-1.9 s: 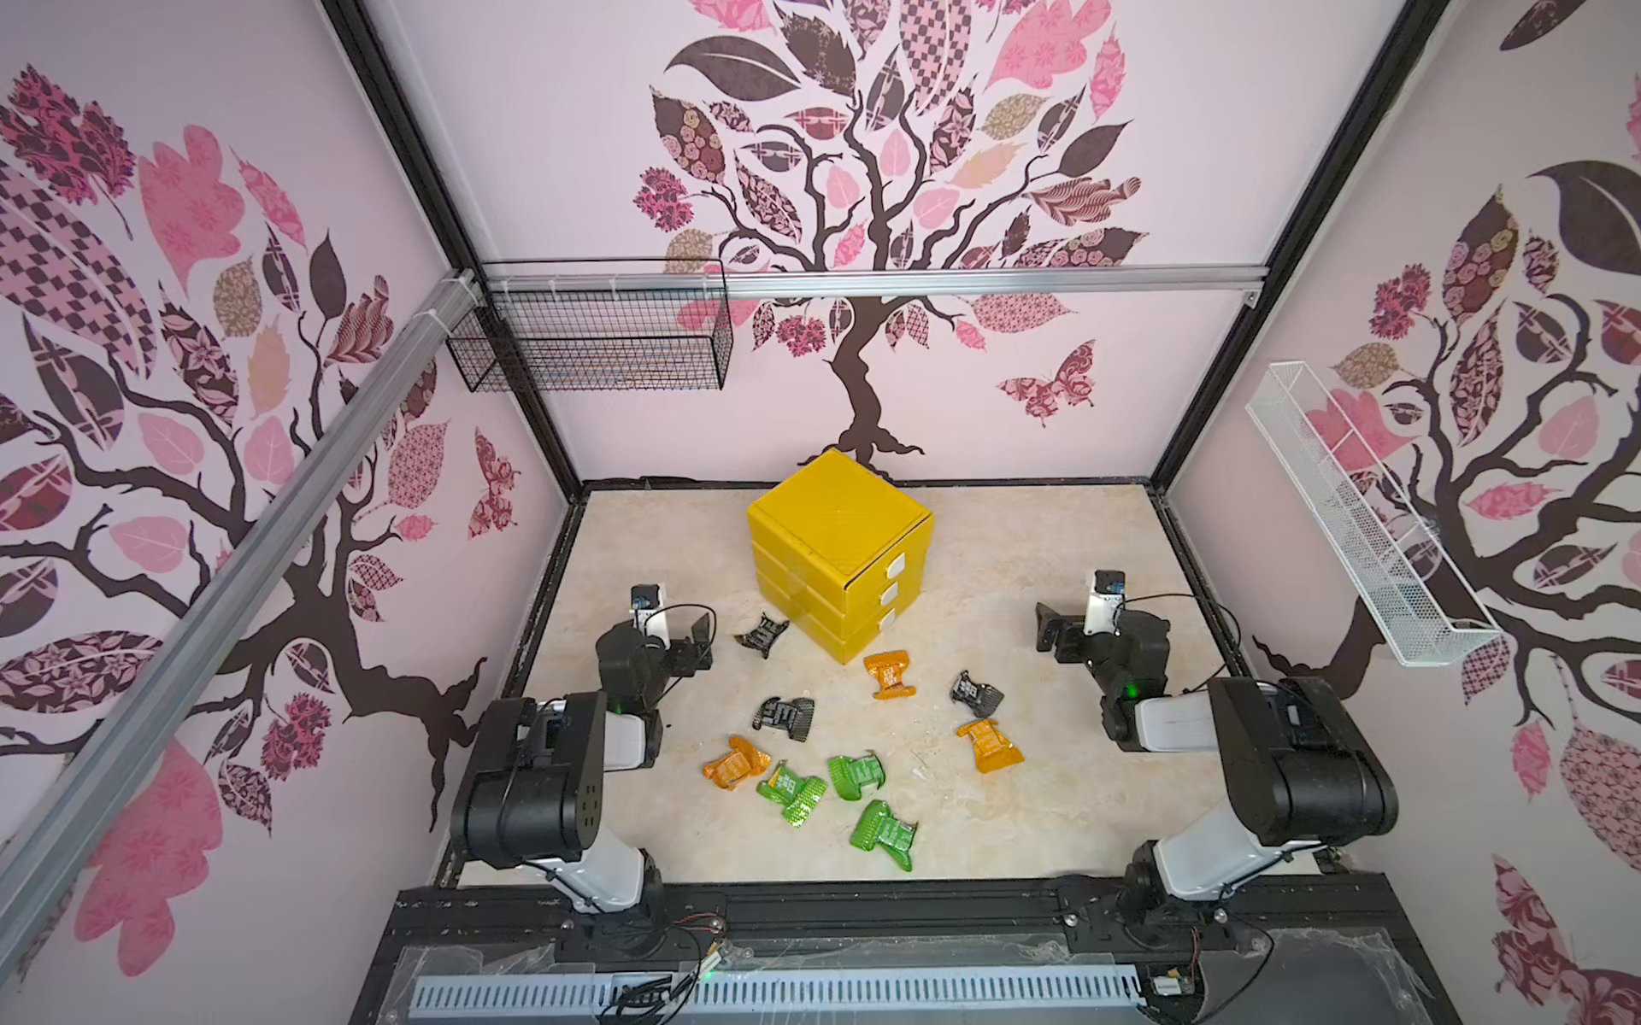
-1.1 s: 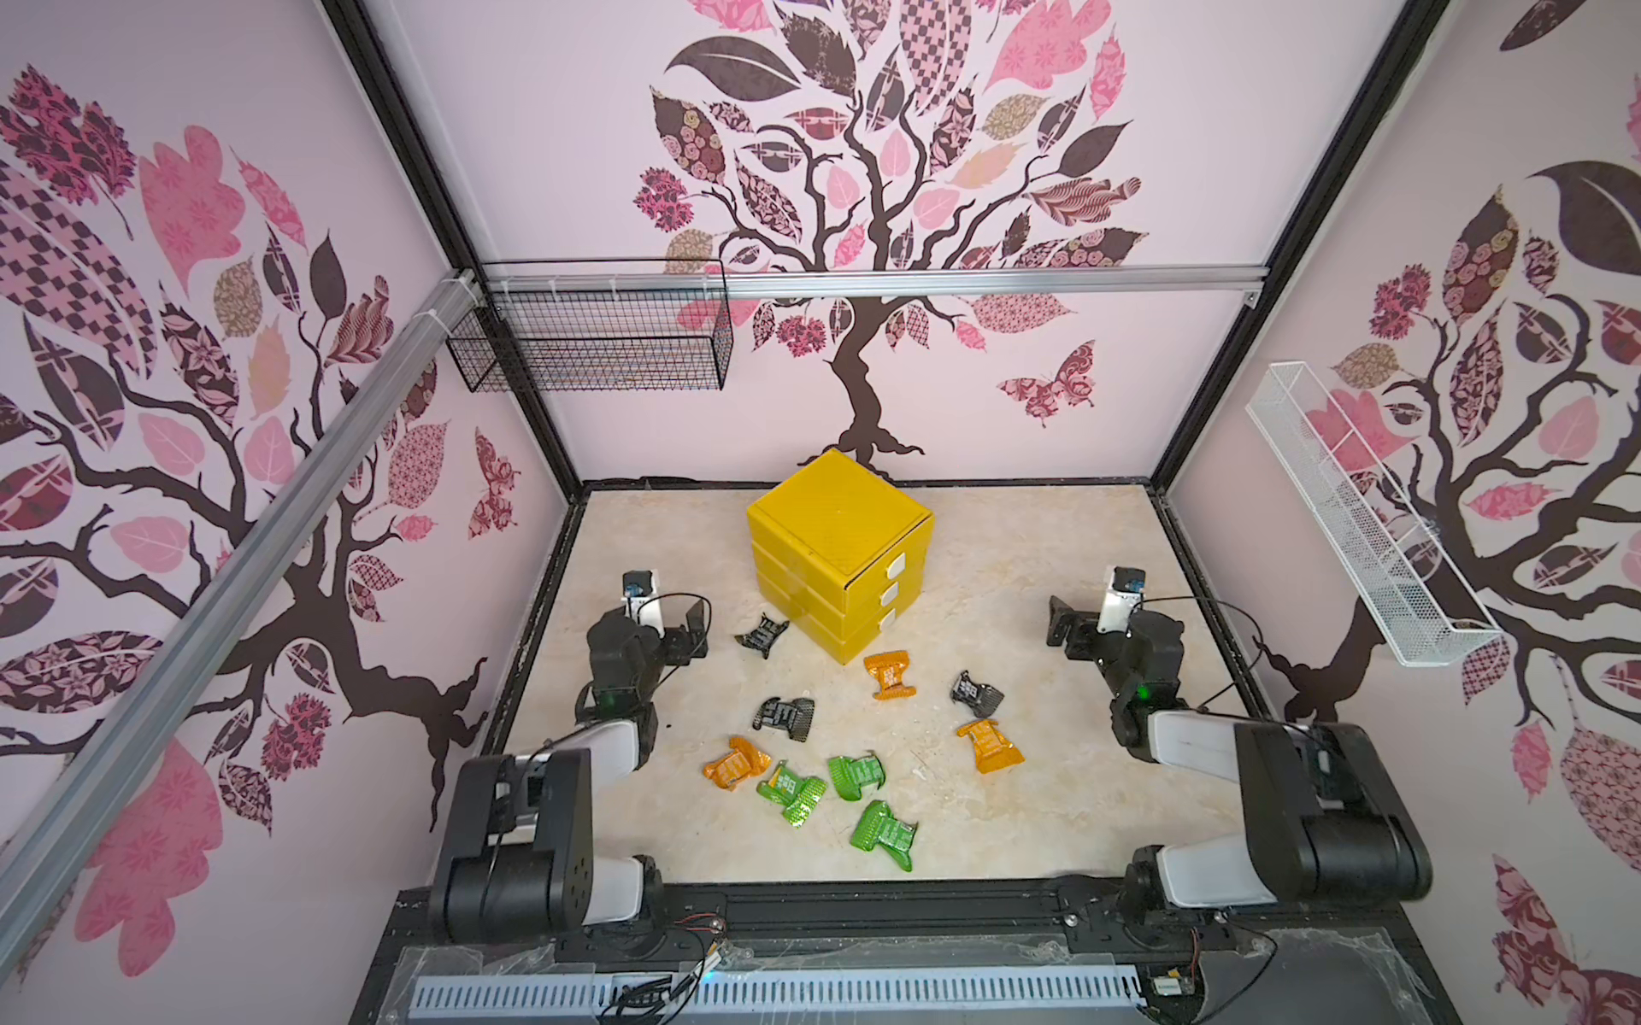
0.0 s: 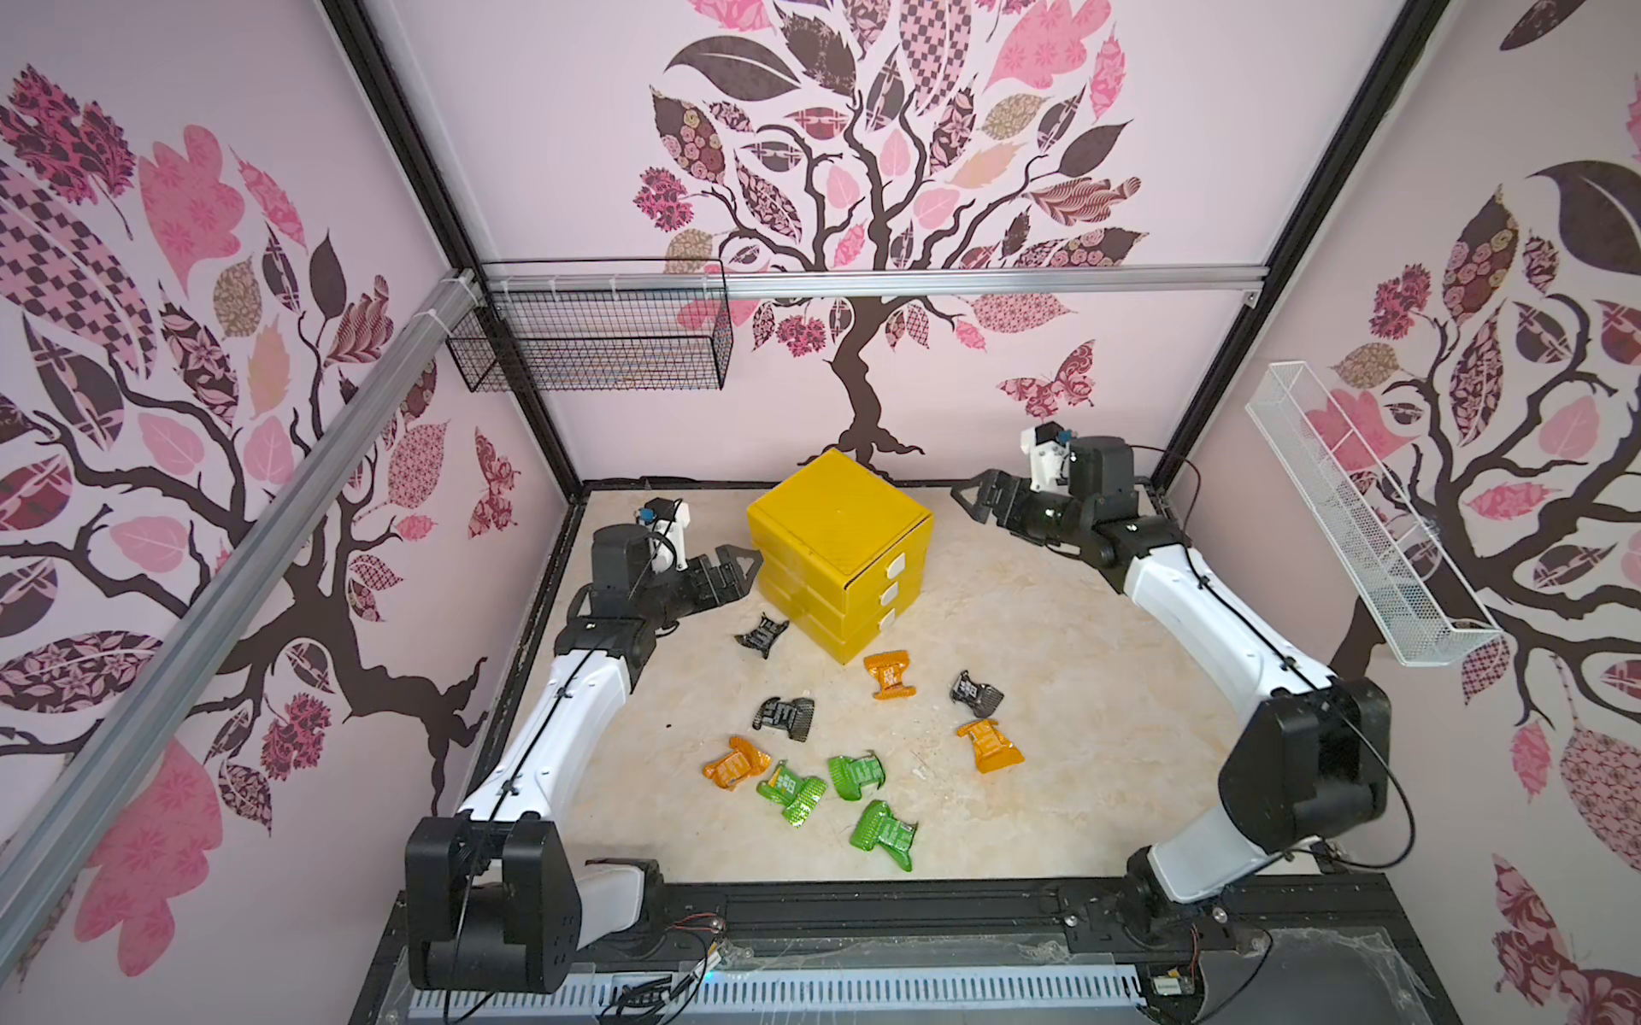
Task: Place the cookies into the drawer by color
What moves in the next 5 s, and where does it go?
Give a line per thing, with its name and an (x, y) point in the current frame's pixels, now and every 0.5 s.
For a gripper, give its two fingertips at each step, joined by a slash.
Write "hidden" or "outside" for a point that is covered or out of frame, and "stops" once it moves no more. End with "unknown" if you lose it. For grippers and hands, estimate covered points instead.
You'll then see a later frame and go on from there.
yellow drawer cabinet: (841, 551) (841, 551) (841, 551) (869, 545) (883, 539) (887, 538) (882, 536) stops
robot's left gripper: (715, 571)/(761, 556) (755, 567)/(794, 549) (778, 550)/(816, 530) (802, 523)/(840, 502) (810, 506)/(851, 489) (804, 557)/(853, 573) (795, 567)/(848, 585) (761, 555)/(817, 563) (759, 545)/(817, 556) (703, 590)/(765, 605) (699, 600)/(760, 611)
robot's right gripper: (954, 490)/(994, 506) (906, 475)/(939, 490) (890, 493)/(919, 507) (915, 526)/(949, 536) (946, 546)/(988, 553) (984, 591)/(1031, 596) (955, 616)/(1003, 618) (903, 597)/(953, 595) (860, 573)/(911, 572) (848, 552)/(898, 553) (857, 552)/(899, 554)

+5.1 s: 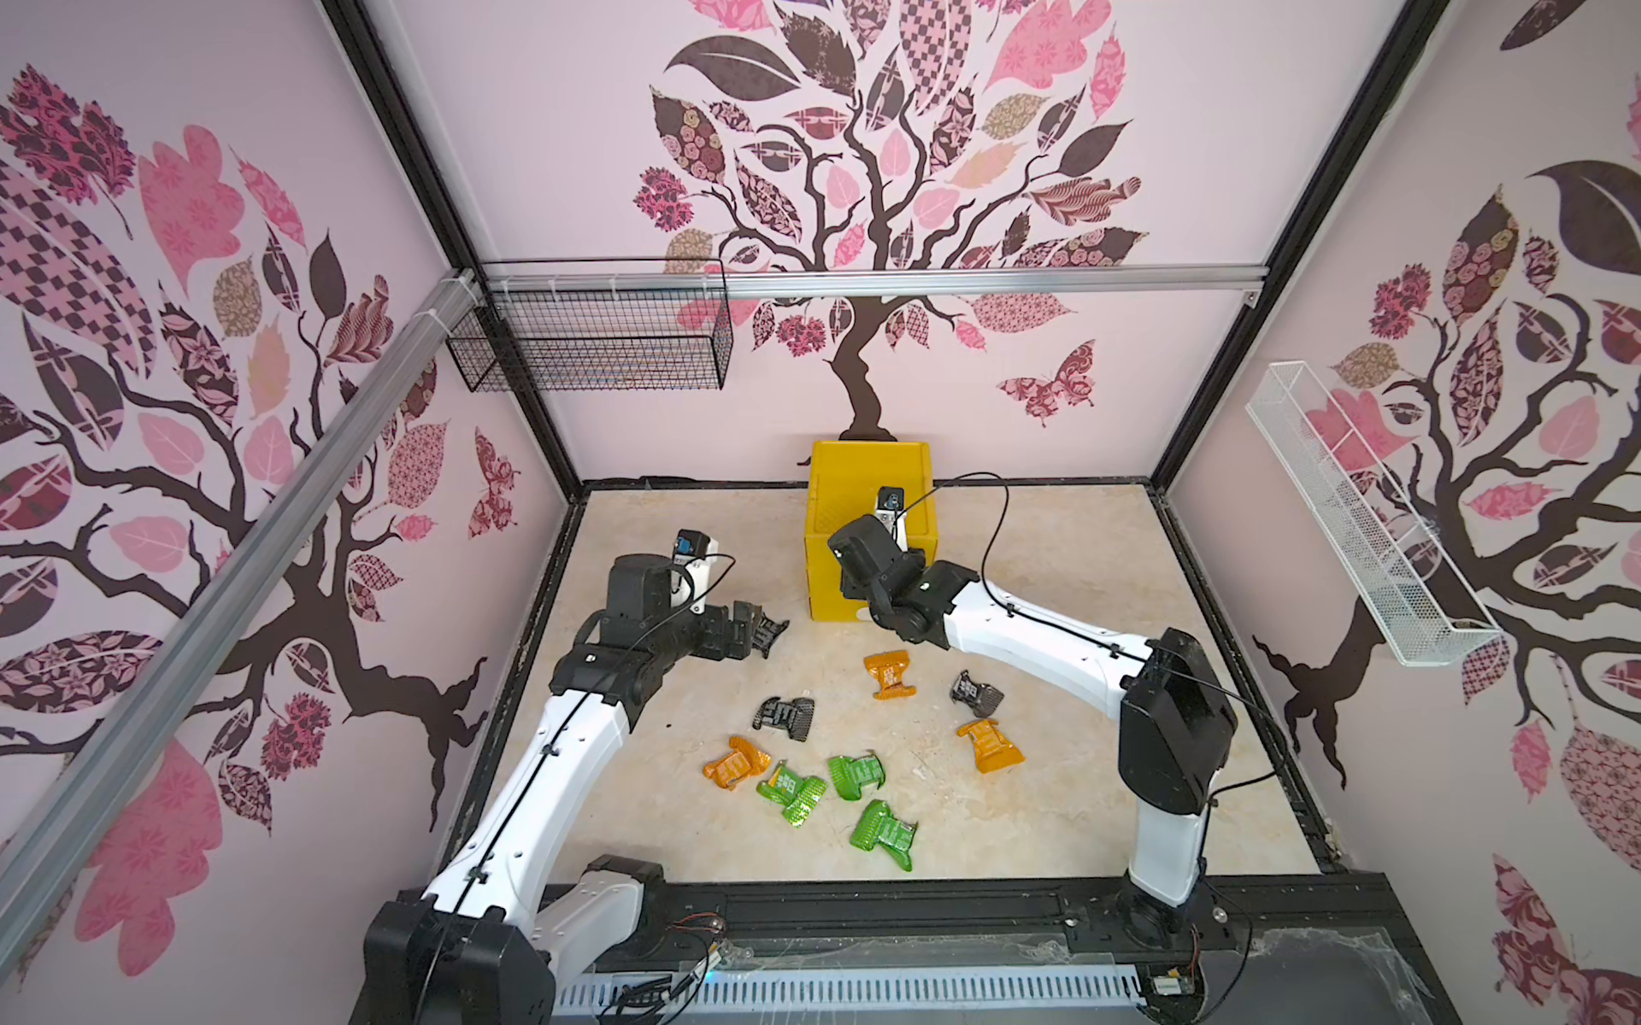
robot's left gripper: (699, 601)/(760, 612) (699, 599)/(761, 610) (699, 602)/(761, 613) (699, 601)/(761, 612) (698, 600)/(759, 612) (698, 601)/(759, 613) (694, 600)/(756, 610) (704, 604)/(763, 618) (715, 622)/(770, 636) (740, 618)/(790, 630) (750, 631)/(791, 640)
robot's right gripper: (856, 552)/(897, 553) (860, 550)/(884, 550) (860, 555)/(882, 556) (862, 583)/(884, 583) (862, 613)/(885, 613) (853, 627)/(898, 625) (897, 648)/(965, 628) (947, 671)/(1009, 641) (994, 673)/(1059, 642) (1001, 718)/(1060, 681) (996, 718)/(1053, 678)

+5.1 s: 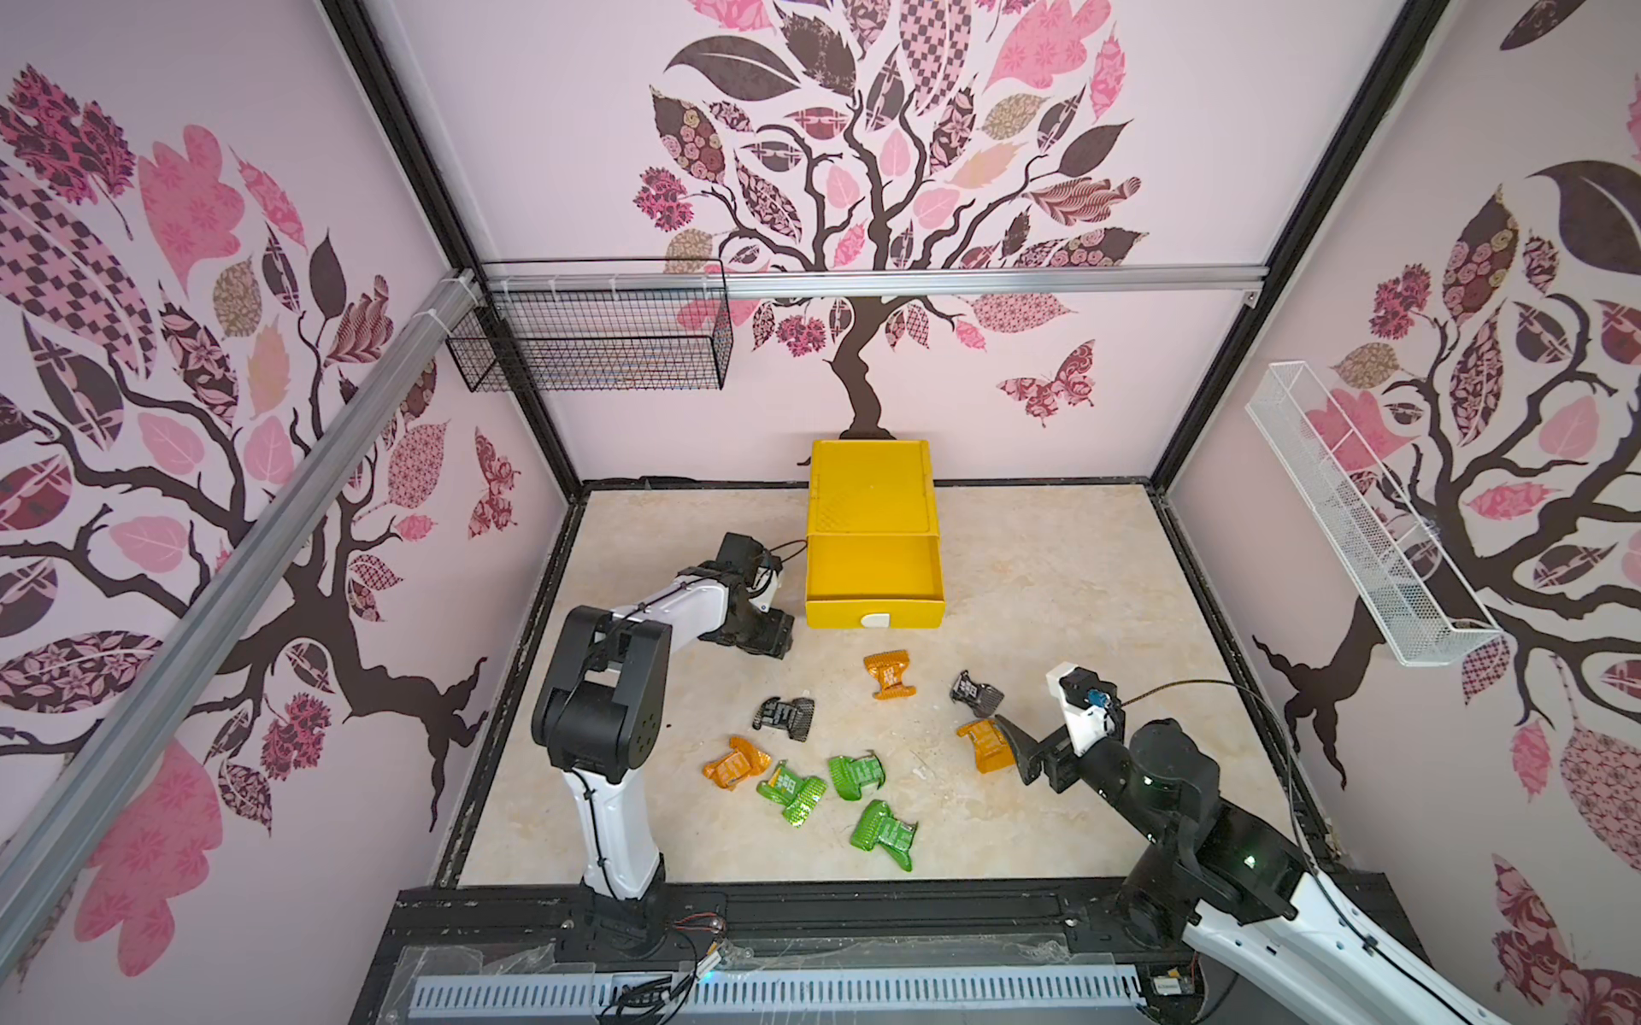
black cookie packet: (764, 635) (757, 633) (768, 613) (811, 569) (854, 525) (887, 549) (899, 564) stops
robot's left gripper: (750, 636)/(788, 644) (754, 637)/(772, 641) (743, 605)/(762, 609) (762, 528)/(781, 536) (849, 518)/(867, 529) (893, 546)/(909, 557) (891, 545)/(919, 562) (866, 530)/(908, 556) (794, 534)/(852, 577) (709, 597)/(774, 633) (699, 624)/(761, 653)
robot's right gripper: (996, 717)/(1053, 677) (999, 712)/(1056, 674) (1002, 708)/(1060, 670) (1001, 707)/(1060, 670) (1001, 707)/(1059, 669) (1002, 707)/(1060, 668) (1003, 707)/(1061, 668) (1002, 706)/(1060, 668) (988, 688)/(1045, 652) (950, 668)/(1007, 638) (954, 679)/(1005, 660)

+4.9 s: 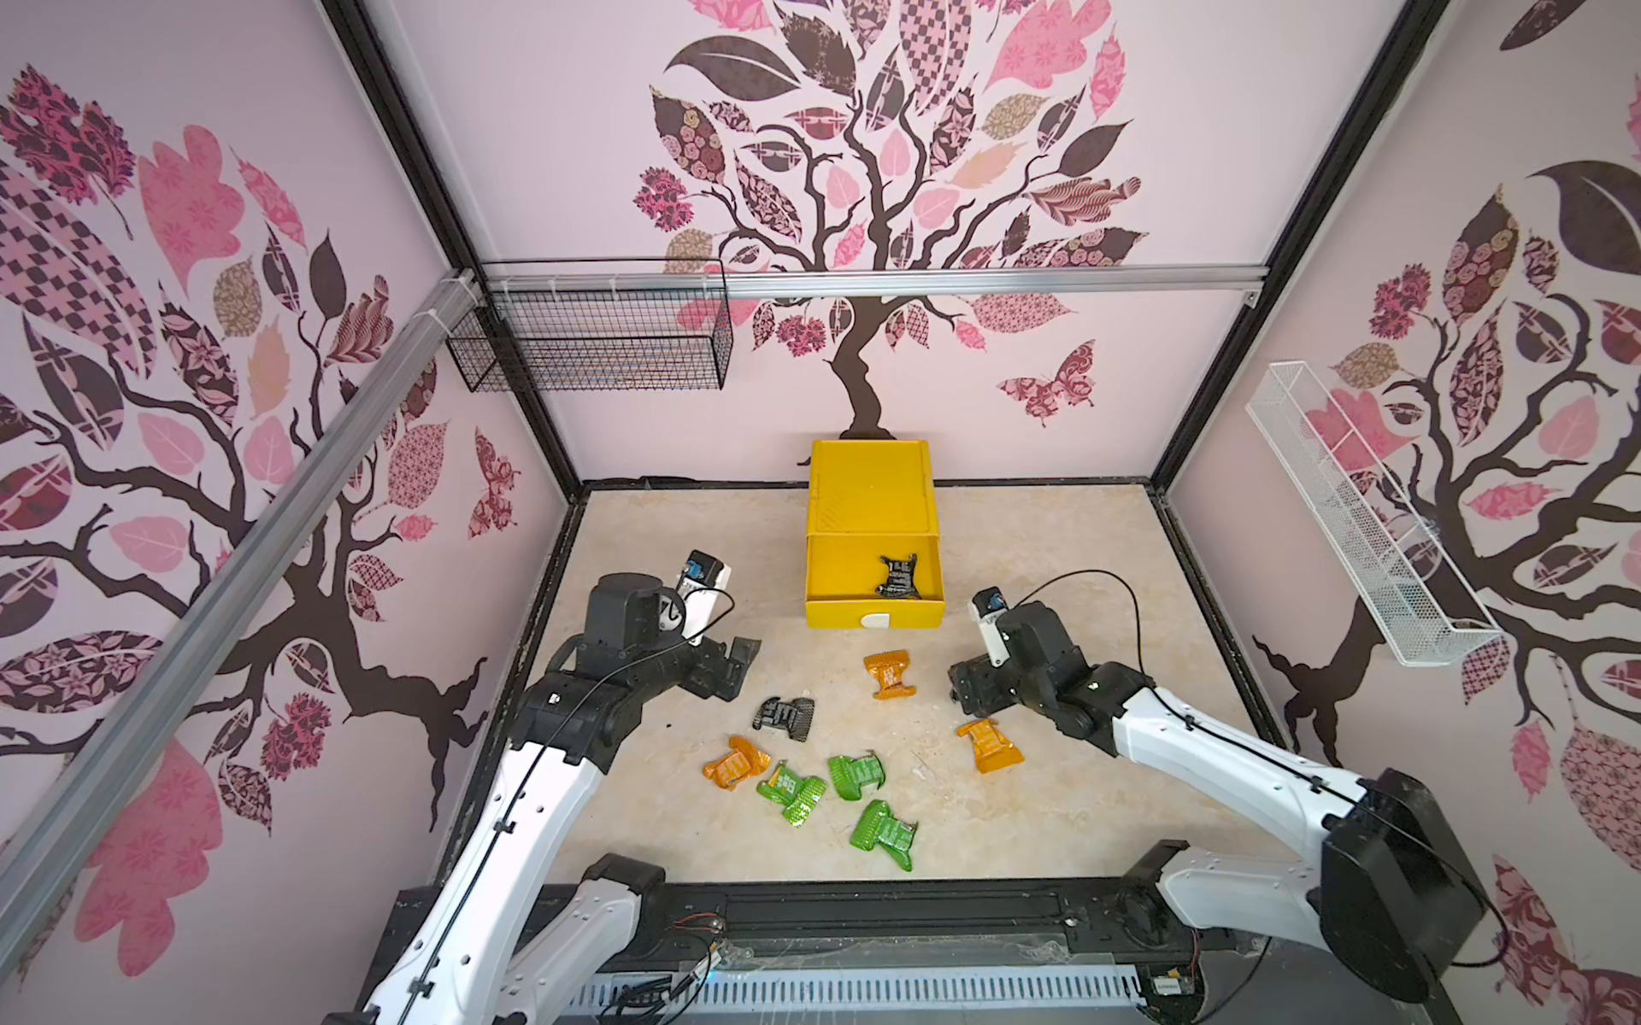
black cookie packet: (974, 692) (974, 692) (974, 692) (979, 692) (983, 690) (990, 665) (957, 621) (908, 574) (854, 559) (842, 569) (838, 571)
robot's right gripper: (951, 674)/(1003, 653) (943, 683)/(990, 667) (946, 690)/(983, 679) (961, 686)/(985, 681) (970, 682)/(990, 679) (978, 657)/(999, 654) (976, 578)/(998, 575) (901, 540)/(922, 534) (836, 543)/(855, 536) (814, 544)/(847, 533) (831, 562)/(869, 548)

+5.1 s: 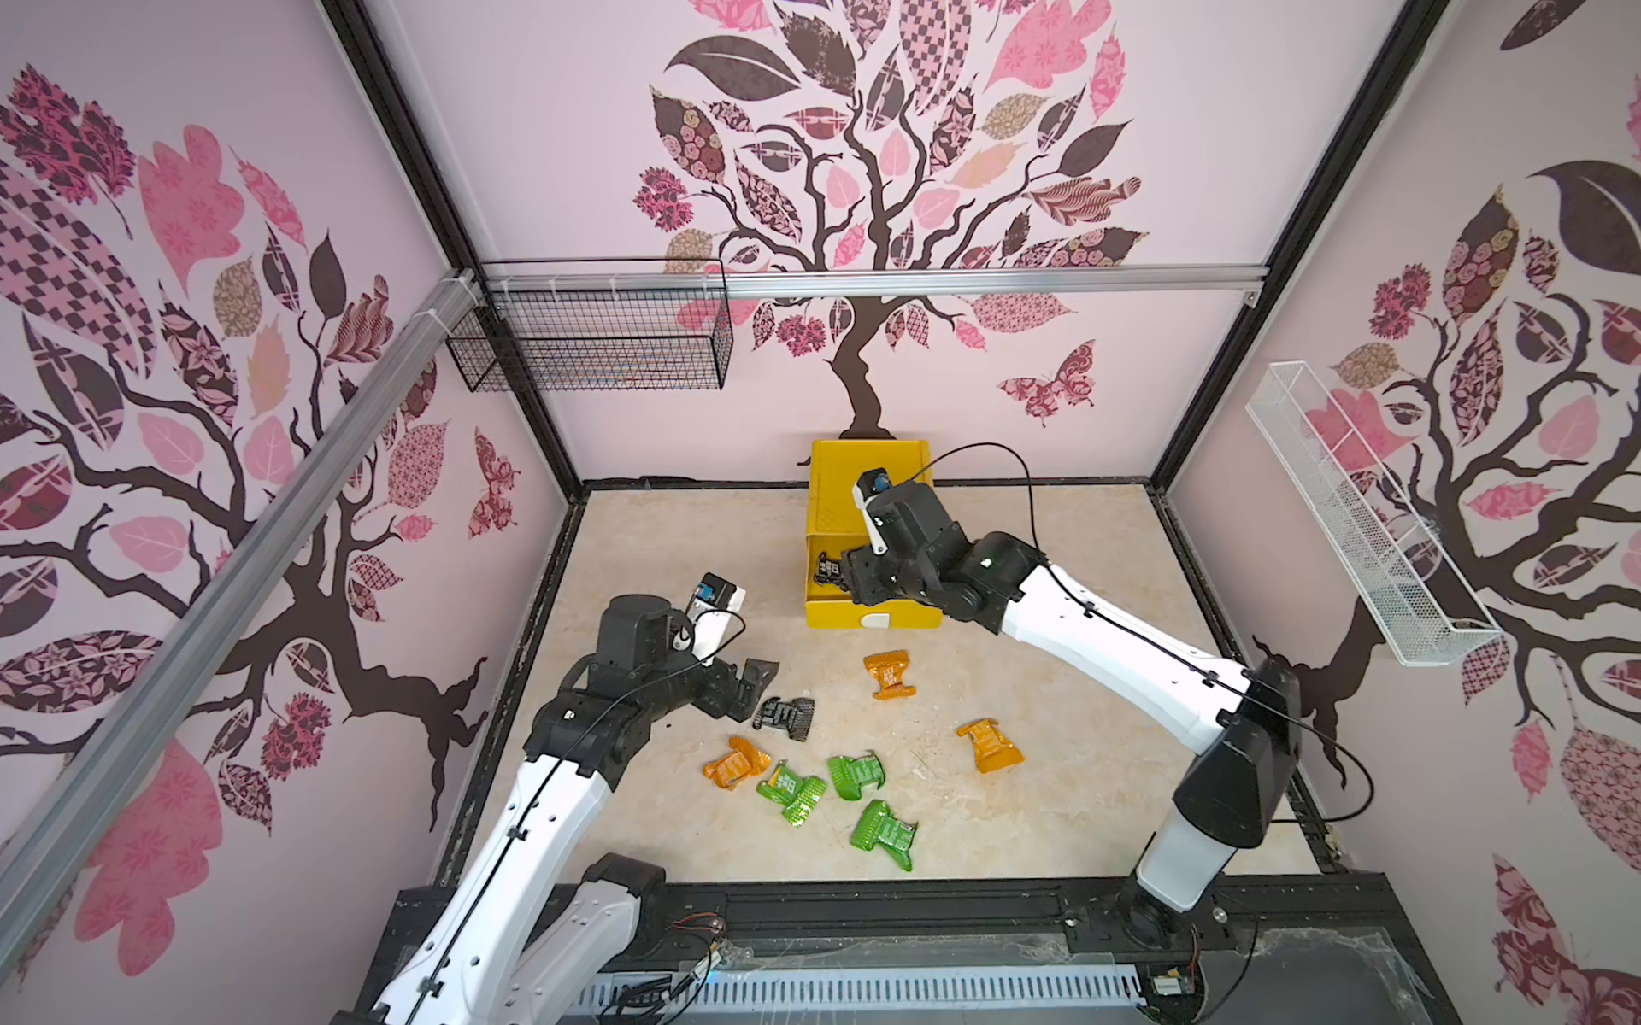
robot's left gripper: (719, 637)/(776, 668) (714, 636)/(771, 666) (718, 641)/(773, 670) (715, 640)/(771, 669) (714, 639)/(770, 668) (755, 656)/(794, 705) (770, 675)/(790, 731) (775, 684)/(782, 739) (777, 698)/(777, 746) (780, 703)/(781, 724) (781, 692)/(782, 715)
robot's right gripper: (842, 565)/(882, 551) (905, 580)/(962, 559) (972, 634)/(1036, 605) (998, 686)/(1058, 649) (1006, 715)/(1062, 673) stops

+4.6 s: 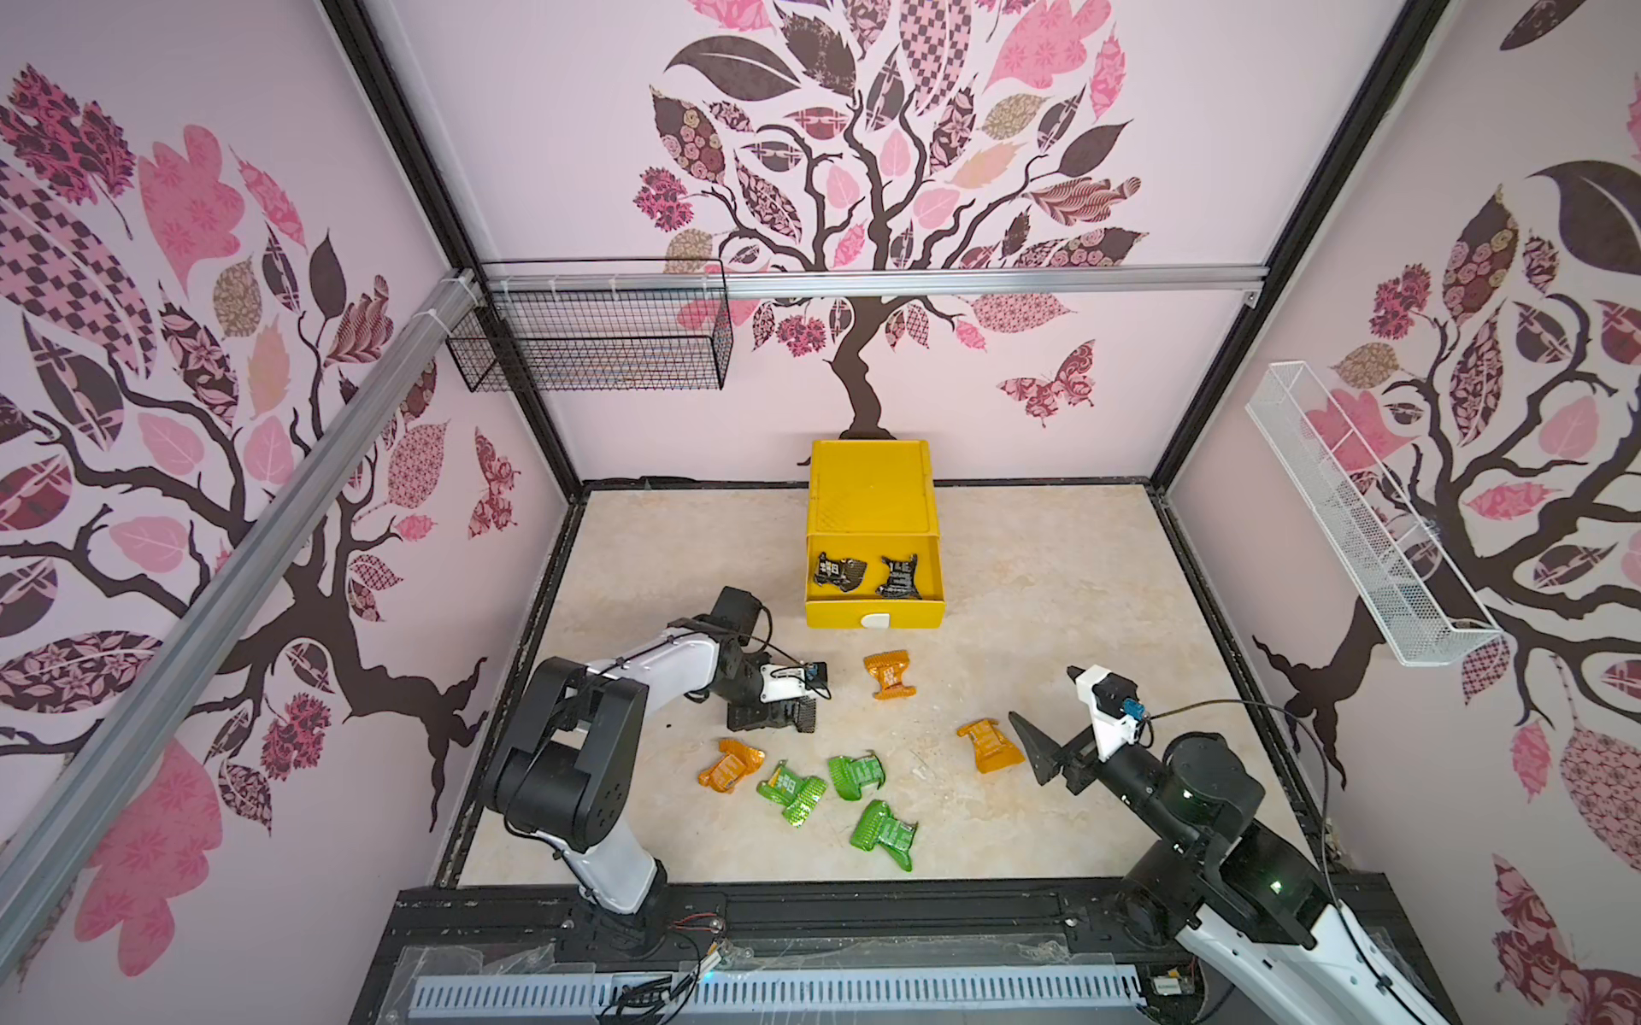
black cookie packet: (787, 712) (790, 707) (798, 686) (834, 594) (875, 524) (890, 529) (878, 555) stops
robot's left gripper: (782, 702)/(782, 724) (781, 694)/(781, 717) (784, 683)/(785, 708) (813, 579)/(824, 600) (855, 525)/(869, 545) (866, 519)/(879, 539) (854, 527)/(881, 557) (832, 503)/(881, 551) (785, 548)/(838, 596) (755, 568)/(808, 606) (750, 577)/(801, 609)
robot's right gripper: (1010, 714)/(1066, 671) (1010, 714)/(1065, 671) (1010, 714)/(1066, 671) (1011, 713)/(1068, 670) (1010, 713)/(1066, 670) (1006, 715)/(1062, 672) (1011, 712)/(1067, 670) (1008, 700)/(1065, 662) (960, 647)/(1012, 623) (928, 617)/(975, 603) (916, 603)/(955, 595)

